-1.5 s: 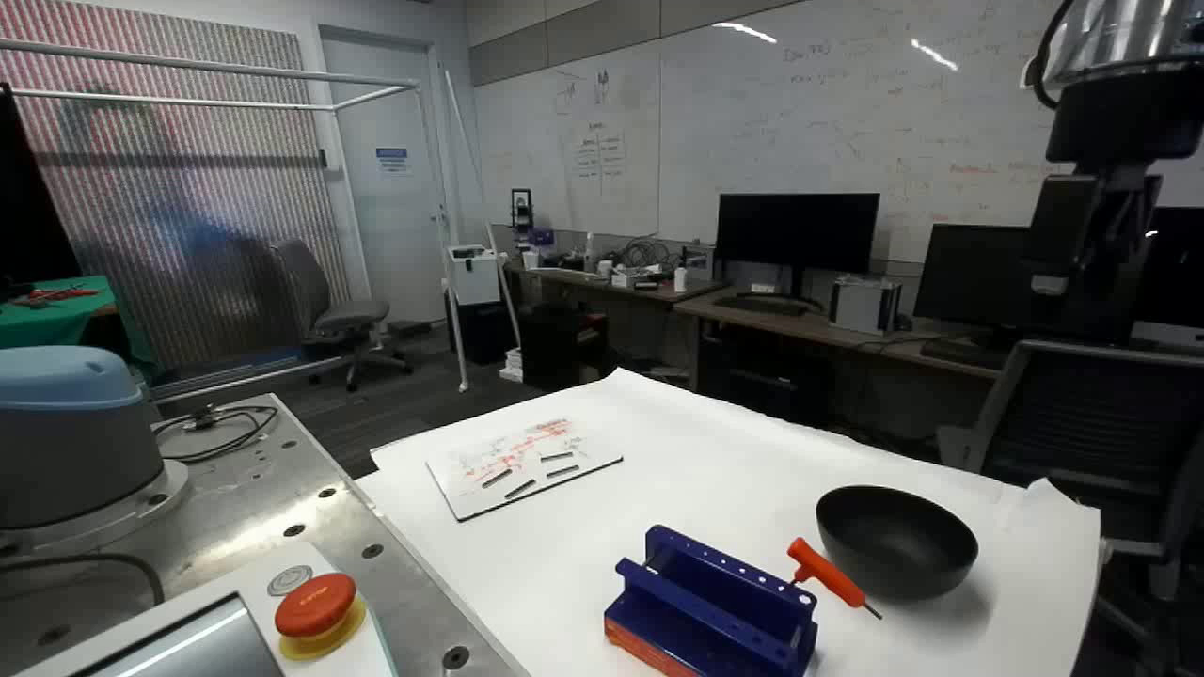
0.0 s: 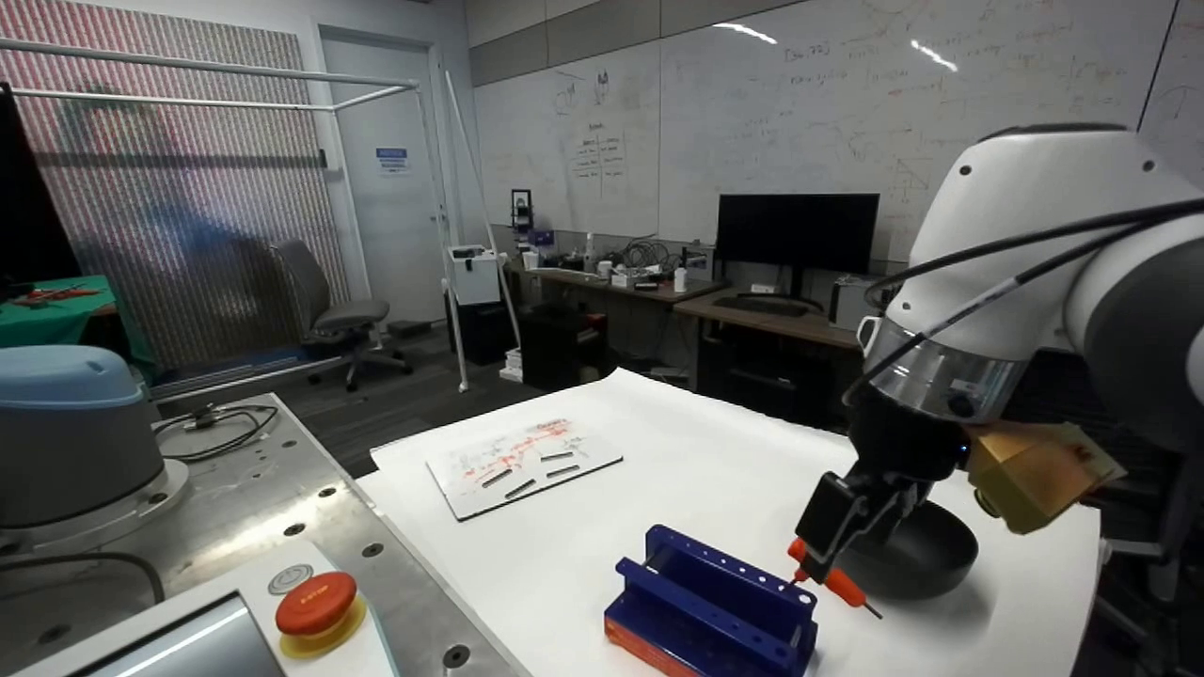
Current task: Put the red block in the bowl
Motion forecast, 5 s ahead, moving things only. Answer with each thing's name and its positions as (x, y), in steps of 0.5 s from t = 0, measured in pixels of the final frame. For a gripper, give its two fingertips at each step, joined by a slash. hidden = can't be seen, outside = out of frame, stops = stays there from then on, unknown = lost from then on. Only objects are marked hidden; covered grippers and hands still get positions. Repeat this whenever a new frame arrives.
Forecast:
red T-handle hex key: (824, 575) (824, 576) (818, 581) (857, 525) (896, 470) (924, 446) (911, 544) (918, 610) (935, 606) (948, 605) (952, 607)
blue tool rack: (711, 613) (711, 613) (705, 613) (692, 612) (679, 612) (668, 611) stops
black bowl: (896, 542) (896, 542) (896, 542) (896, 542) (896, 542) (896, 542) (901, 546) (915, 558) (908, 556) stops
gripper: (870, 542)/(815, 577) (839, 573)/(804, 591) (814, 578)/(800, 585) (823, 533)/(808, 538) (880, 429)/(862, 430) (933, 439)/(914, 444) (913, 530)/(896, 537) (916, 516)/(865, 539) (870, 480)/(788, 496) (867, 426)/(792, 414) (891, 422)/(821, 408)

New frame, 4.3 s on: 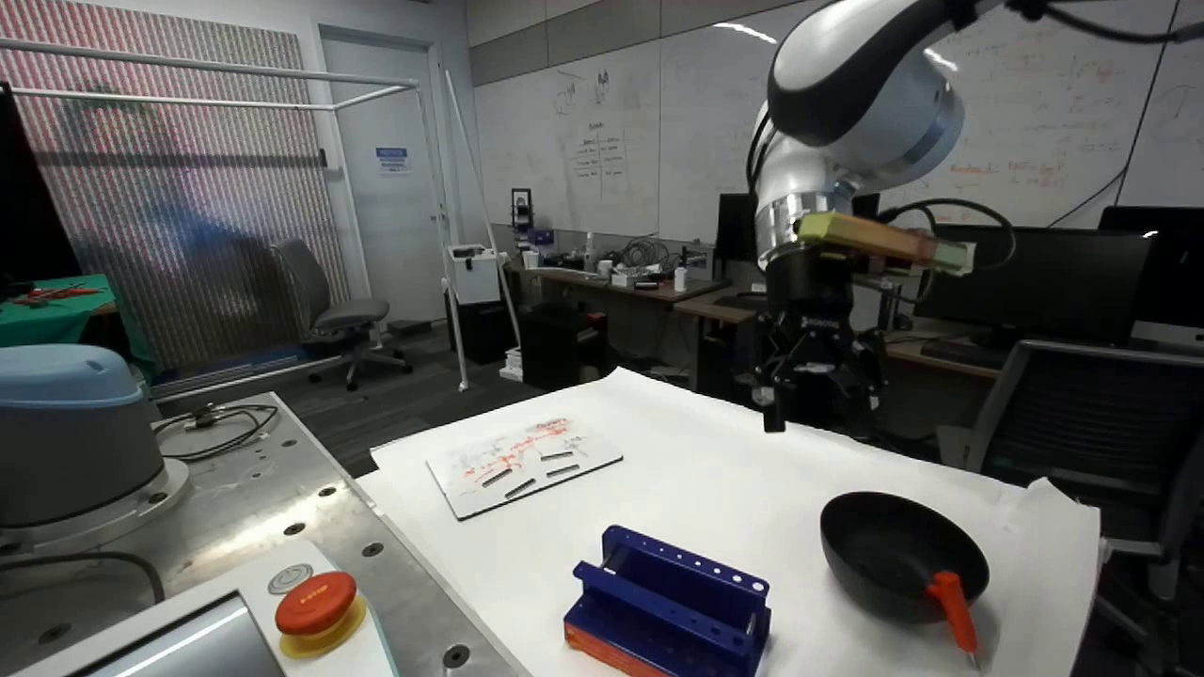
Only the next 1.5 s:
gripper: (862, 440)/(782, 437) (890, 420)/(819, 406) stops

